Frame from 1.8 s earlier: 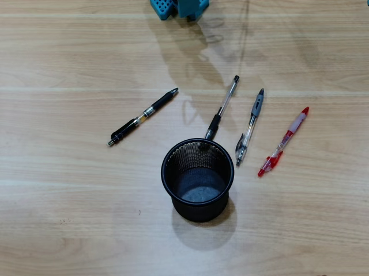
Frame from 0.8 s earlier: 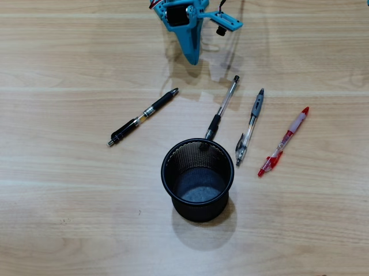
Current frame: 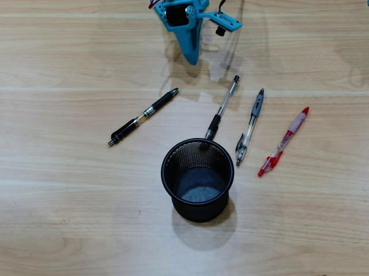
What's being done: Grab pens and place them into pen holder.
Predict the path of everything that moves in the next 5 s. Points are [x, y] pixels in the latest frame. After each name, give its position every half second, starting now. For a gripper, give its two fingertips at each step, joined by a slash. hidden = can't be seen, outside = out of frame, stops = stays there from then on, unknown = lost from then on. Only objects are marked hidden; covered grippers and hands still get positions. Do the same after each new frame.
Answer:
blue robot gripper: [193, 64]/[195, 63] [189, 46]/[192, 45] [186, 28]/[189, 27] [182, 30]/[187, 30] [181, 45]/[186, 46] [170, 70]/[175, 73] [153, 95]/[157, 98] [138, 105]/[146, 109] [131, 97]/[148, 106] [133, 105]/[152, 116] [141, 112]/[151, 120]

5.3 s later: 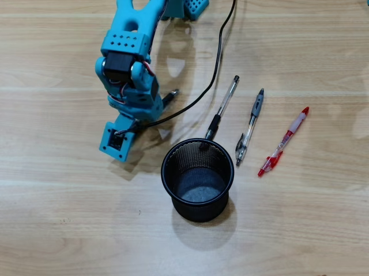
black retractable pen: [145, 119] [135, 117] [160, 104] [192, 125] [192, 161] [191, 182] [193, 186] stops
blue robot gripper: [145, 116]/[151, 122] [137, 112]/[143, 118] [158, 105]/[171, 108] [188, 131]/[207, 132] [187, 164]/[204, 166] [175, 175]/[197, 176] [181, 115]/[195, 116] [189, 51]/[196, 53] [212, 34]/[218, 35] [246, 54]/[253, 54] [237, 80]/[248, 81]

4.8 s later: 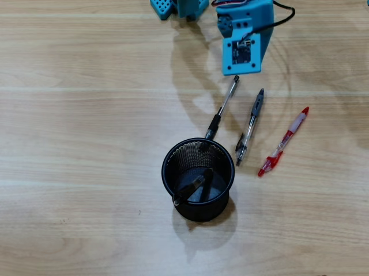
black retractable pen: [193, 186] [193, 186] [193, 186] [193, 186] [193, 187] [191, 189] [190, 189] [190, 189] [190, 189] [190, 189] [184, 184]
clear pen with black cap: [220, 112] [220, 112] [220, 112] hidden hidden [223, 94] [237, 90] [255, 86] [223, 117] [195, 151] [192, 185]
blue robot gripper: [250, 67]/[258, 68] [216, 99]/[234, 102] [208, 104]/[226, 109] [211, 111]/[229, 115] [220, 114]/[230, 117] [219, 102]/[228, 105] [232, 94]/[244, 94] [249, 88]/[265, 84] [215, 120]/[232, 117] [186, 154]/[204, 152] [182, 153]/[207, 149]

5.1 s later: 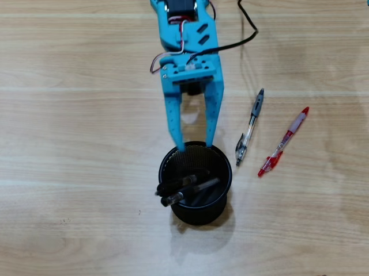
clear pen with gray grip: [250, 127] [250, 127] [250, 127] [250, 127] [250, 127] [250, 127] [250, 127] [252, 128] [255, 123] [255, 109] [241, 70]
blue robot gripper: [182, 151]/[209, 147] [215, 82]/[222, 82] [229, 53]/[235, 53] [247, 63]/[258, 63] [240, 84]/[261, 83] [233, 105]/[265, 103] [228, 122]/[265, 120] [236, 128]/[262, 127] [250, 121]/[261, 123] [252, 109]/[261, 110] [236, 73]/[247, 74]

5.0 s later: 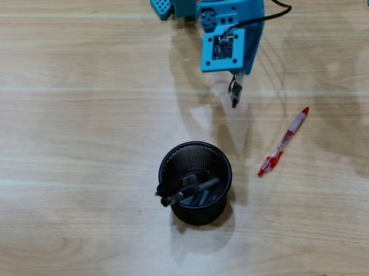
clear pen with gray grip: [241, 70] [234, 66] [236, 71] [212, 118] [197, 165] [209, 193] stops
blue robot gripper: [236, 73]/[247, 74] [228, 70]/[242, 68] [230, 80]/[246, 75] [206, 125]/[222, 121] [177, 159]/[199, 155] [177, 157]/[207, 152] [235, 114]/[242, 114] [250, 82]/[257, 82] [257, 59]/[264, 58] [271, 83]/[285, 82] [282, 105]/[304, 104]

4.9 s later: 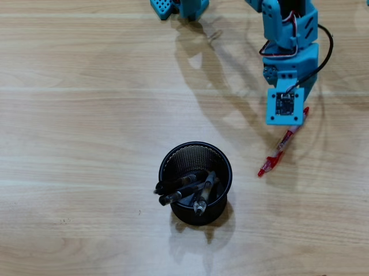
red pen: [284, 141] [284, 141] [284, 141] [296, 144] [299, 142] [288, 126] [254, 104] [241, 82] [213, 105] [192, 149] [194, 180]
blue robot gripper: [283, 102]/[303, 102] [280, 114]/[309, 114] [276, 133]/[311, 133] [291, 138]/[307, 139] [295, 137]/[305, 139] [284, 121]/[294, 123] [247, 102]/[260, 101] [232, 91]/[247, 87] [205, 115]/[221, 112] [185, 153]/[199, 152] [181, 164]/[202, 161]

